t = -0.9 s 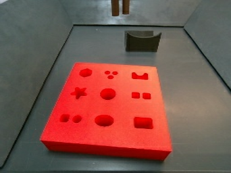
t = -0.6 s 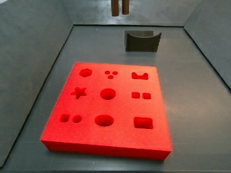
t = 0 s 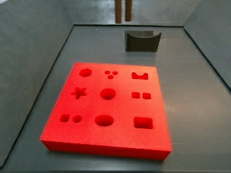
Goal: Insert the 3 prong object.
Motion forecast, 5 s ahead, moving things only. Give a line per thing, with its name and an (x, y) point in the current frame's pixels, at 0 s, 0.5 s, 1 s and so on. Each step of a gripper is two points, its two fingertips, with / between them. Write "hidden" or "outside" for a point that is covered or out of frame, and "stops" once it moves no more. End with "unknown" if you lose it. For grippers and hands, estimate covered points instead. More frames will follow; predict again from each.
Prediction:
brown three-prong peg: (123, 4) (132, 8) (126, 19) (118, 23) (111, 27) (109, 32) (114, 41) (114, 47) (111, 52) (110, 53) (111, 54)
gripper: outside outside (136, 14)/(116, 12) (132, 32)/(114, 30) (122, 26)/(105, 26) (115, 28)/(98, 29) (124, 39)/(108, 41) (121, 41)/(105, 44) (118, 47)/(103, 50) (117, 48)/(103, 52) (118, 48)/(104, 52)

